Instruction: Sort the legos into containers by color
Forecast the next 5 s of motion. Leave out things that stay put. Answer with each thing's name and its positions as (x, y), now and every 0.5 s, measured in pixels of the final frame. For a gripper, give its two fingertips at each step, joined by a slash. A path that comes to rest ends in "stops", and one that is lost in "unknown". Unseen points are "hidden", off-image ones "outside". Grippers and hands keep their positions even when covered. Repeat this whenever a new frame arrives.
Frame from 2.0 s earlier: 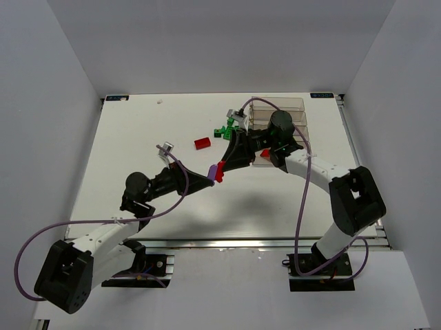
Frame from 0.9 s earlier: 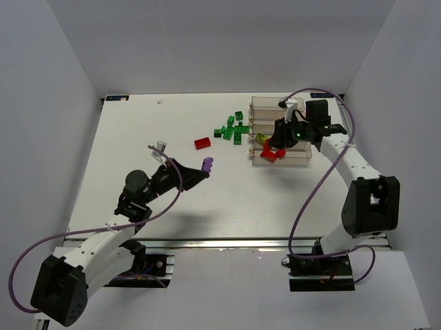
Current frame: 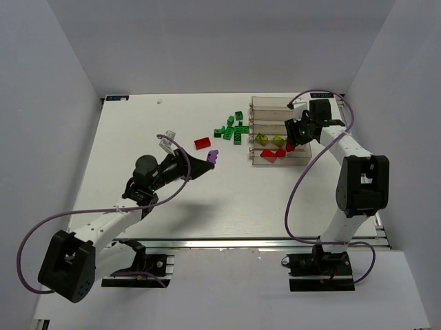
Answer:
red curved lego brick: (290, 144) (294, 155) stops
purple curved lego brick: (212, 157) (232, 145) (254, 121) (264, 109) (267, 118) (270, 126) (271, 131) (269, 135) (274, 125) (287, 113) (291, 115)
robot's left gripper: (210, 164)/(214, 164) (229, 151)/(233, 151) (250, 127)/(255, 126) (261, 114)/(266, 113) (257, 130)/(262, 130) (267, 129)/(273, 131) (266, 135)/(272, 137) (264, 138)/(270, 140) (238, 135)/(256, 137) (182, 157)/(203, 150) (168, 173)/(188, 162)
robot's right gripper: (288, 143)/(297, 139) (291, 138)/(298, 135) (294, 135)/(294, 135) (291, 132)/(294, 130) (284, 113)/(291, 117) (273, 116)/(280, 120) (267, 123)/(274, 127) (264, 130)/(268, 132) (271, 113)/(275, 113) (285, 107)/(290, 106) (287, 108)/(295, 107)

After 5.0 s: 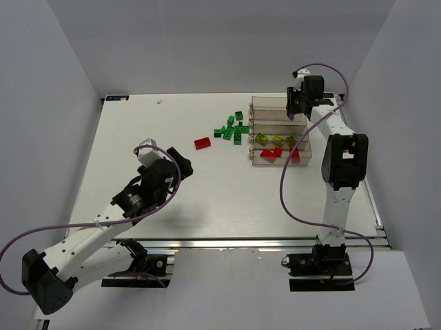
purple lego brick with orange print: hidden (176, 176) (176, 176) (176, 176) (176, 176) (180, 174) (221, 163) (237, 159) (239, 157) (240, 154) (241, 150)
small green lego brick: hidden hidden hidden hidden (174, 171) (178, 171) (217, 161) (233, 158) (235, 156) (236, 153) (237, 149)
robot's left gripper: (169, 171)/(188, 161) (164, 176)/(183, 164) (169, 173)/(184, 165) (169, 173)/(185, 166) (167, 173)/(180, 167) (174, 170)/(181, 167) (216, 158)/(221, 156) (235, 159)/(238, 158) (234, 157)/(238, 157) (236, 153)/(239, 153) (237, 149)/(240, 150)
robot's right gripper: (288, 108)/(294, 107) (279, 111)/(291, 107) (266, 133)/(267, 129) (265, 139)/(267, 135) (266, 139)/(267, 135) (265, 144)/(269, 134) (252, 152)/(251, 148) (243, 158)/(239, 157) (244, 158)/(245, 149) (238, 157)/(239, 152) (239, 154)/(238, 152)

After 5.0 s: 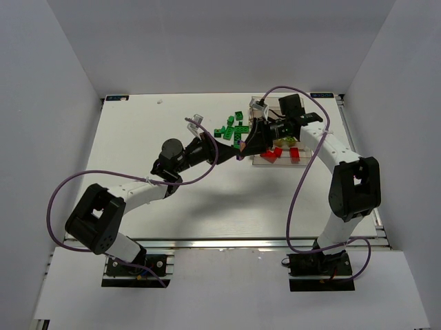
purple lego brick with orange print: (241, 150) (243, 148) (271, 121) hidden hidden hidden hidden (269, 122) (269, 122) (269, 122) hidden
small green lego brick: (237, 149) (230, 146) (217, 148) (210, 153) (211, 153) (220, 153) (237, 144) (254, 131) (261, 123) (261, 125) (240, 153)
robot's left gripper: (237, 150)/(240, 150) (231, 147)/(233, 148) (217, 149)/(220, 150) (211, 154)/(214, 155) (211, 154)/(214, 154) (218, 156)/(222, 156) (231, 149)/(236, 148) (250, 136)/(255, 135) (262, 117)/(267, 116) (259, 131)/(263, 129) (238, 152)/(243, 156)
robot's right gripper: (239, 154)/(237, 152) (242, 151)/(241, 148) (268, 126)/(274, 123) (282, 110)/(289, 109) (284, 110)/(291, 108) (279, 113)/(290, 111) (282, 115)/(282, 115) (290, 119)/(291, 118) (285, 127)/(293, 122) (281, 124)/(292, 119) (251, 134)/(260, 133)

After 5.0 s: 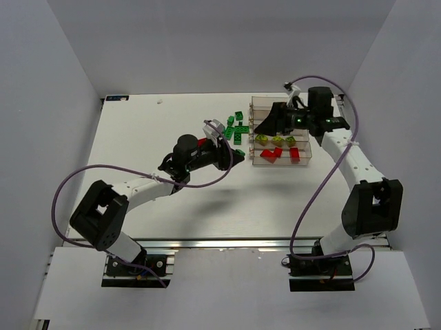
small green lego brick: (240, 153) (235, 157) (236, 157) hidden hidden (240, 149) hidden hidden (286, 109) (294, 111) (294, 111)
robot's left gripper: (239, 153)/(243, 157) (234, 156)/(239, 161) (235, 156)/(241, 161) (236, 155)/(241, 161) (235, 154)/(240, 159) (221, 138)/(238, 149) (205, 152)/(224, 154) (198, 163)/(217, 162) (196, 167)/(214, 164) (198, 156)/(200, 155) (201, 141)/(214, 146)
robot's right gripper: (255, 130)/(265, 128) (239, 150)/(247, 149) (234, 156)/(241, 155) (232, 157)/(239, 156) (231, 156)/(234, 156) (234, 148)/(237, 147) (270, 111)/(274, 110) (287, 94)/(292, 93) (285, 99)/(299, 94) (282, 106)/(285, 103) (275, 141)/(279, 125)

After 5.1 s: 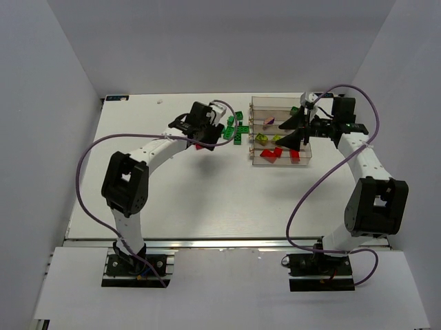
red rectangular lego brick: (203, 143) (203, 143) (202, 143) (200, 143) (218, 145) (257, 146) (273, 141) (271, 148) (267, 150) stops
robot's left gripper: (201, 138)/(213, 145) (203, 139)/(211, 149) (200, 136)/(207, 146) (198, 138)/(203, 144) (209, 147)/(215, 152) (264, 146)/(269, 151) (271, 138)/(276, 143) (267, 138)/(276, 146) (228, 127)/(229, 128) (187, 156)/(195, 154) (180, 164)/(188, 161)
robot's right gripper: (275, 141)/(278, 127) (276, 143)/(279, 130) (278, 144)/(280, 132) (279, 144)/(281, 132) (280, 139)/(282, 130) (292, 125)/(292, 124) (295, 128)/(296, 125) (294, 129)/(297, 123) (273, 109)/(278, 102) (231, 133)/(242, 127) (232, 133)/(244, 129)

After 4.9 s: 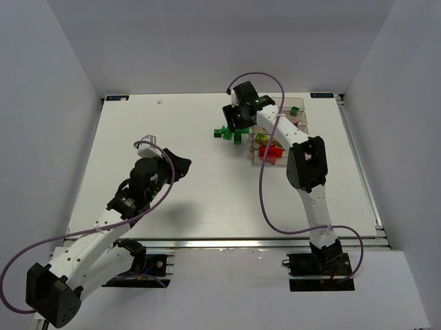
green rectangular lego brick: (237, 139) (237, 139) (237, 138) (242, 125) (281, 103) hidden hidden hidden (278, 111) stops
robot's left gripper: (181, 163)/(190, 160) (179, 167)/(187, 163) (178, 167)/(187, 163) (179, 167)/(188, 163) (180, 168)/(189, 164) (183, 172)/(192, 168) (184, 173)/(194, 168) (188, 171)/(201, 165) (189, 166)/(201, 161) (197, 158)/(206, 154) (211, 131)/(229, 130)
robot's right gripper: (230, 132)/(243, 127) (232, 138)/(244, 134) (233, 140)/(240, 138) (230, 132)/(236, 129) (270, 99)/(276, 98) (282, 92)/(289, 92) (280, 97)/(291, 97) (280, 97)/(295, 96) (283, 97)/(291, 97) (273, 105)/(280, 102) (279, 110)/(286, 100)

